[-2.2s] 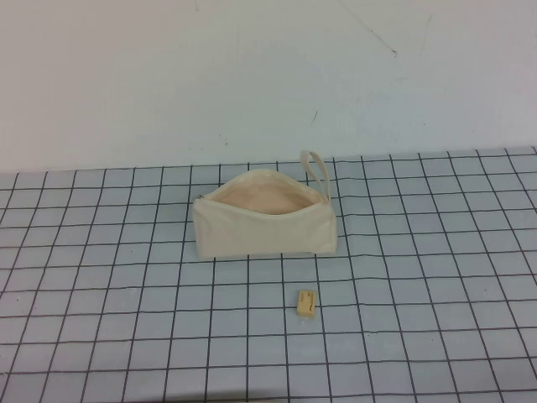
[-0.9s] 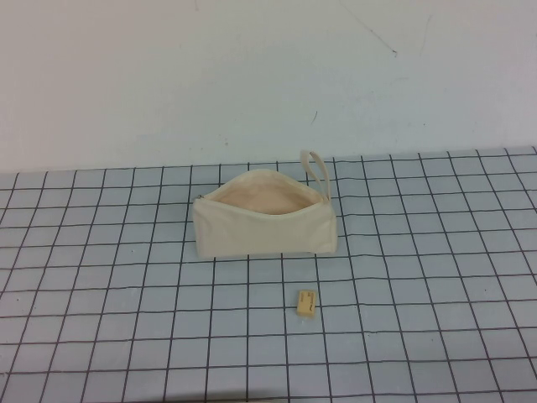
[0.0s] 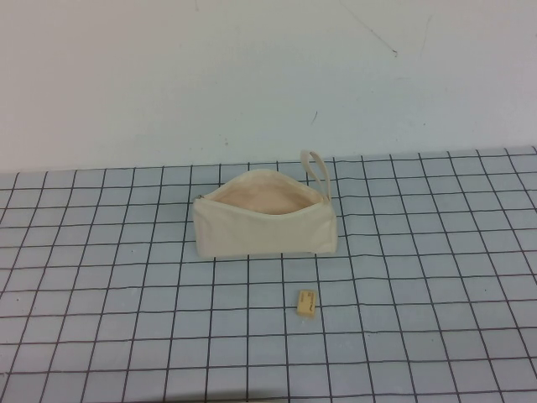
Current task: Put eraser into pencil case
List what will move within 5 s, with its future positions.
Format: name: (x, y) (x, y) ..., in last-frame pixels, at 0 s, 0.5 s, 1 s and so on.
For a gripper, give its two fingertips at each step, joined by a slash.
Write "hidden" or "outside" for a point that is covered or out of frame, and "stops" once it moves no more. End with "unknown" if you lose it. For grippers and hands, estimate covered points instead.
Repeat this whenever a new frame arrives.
robot's right gripper: outside outside outside (357, 312)/(386, 294) (300, 310)/(327, 294) (302, 318)/(318, 306) (302, 306)/(310, 301) (285, 308)/(304, 297) (276, 292)/(288, 285) (231, 170)/(242, 161) (258, 163)/(289, 133)

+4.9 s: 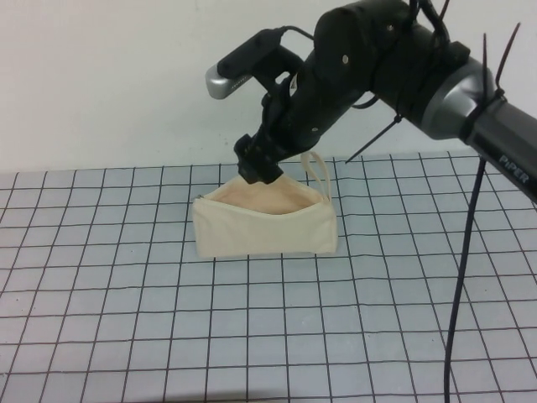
robot's right gripper: (247, 173)/(283, 141) outside outside outside outside outside outside outside outside outside outside

